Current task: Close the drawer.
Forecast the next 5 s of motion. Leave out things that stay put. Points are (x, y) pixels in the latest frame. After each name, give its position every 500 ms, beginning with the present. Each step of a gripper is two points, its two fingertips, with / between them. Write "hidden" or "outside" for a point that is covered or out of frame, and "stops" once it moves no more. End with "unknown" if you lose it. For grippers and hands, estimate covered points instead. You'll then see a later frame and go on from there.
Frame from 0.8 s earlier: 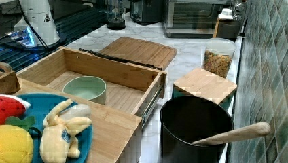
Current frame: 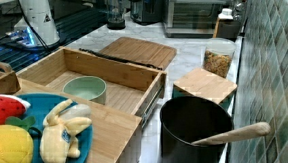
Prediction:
wooden drawer with black handle: (95, 88) (95, 88) (95, 88) (95, 88) (95, 88) (87, 97) (78, 107) (62, 125) (50, 140) stops
black robot gripper: outside outside (151, 39)/(153, 38) (143, 47)/(145, 46) (130, 61)/(132, 59) (119, 68)/(121, 66) (108, 75)/(111, 73) (94, 88)/(97, 87) (85, 100)/(88, 98) stops

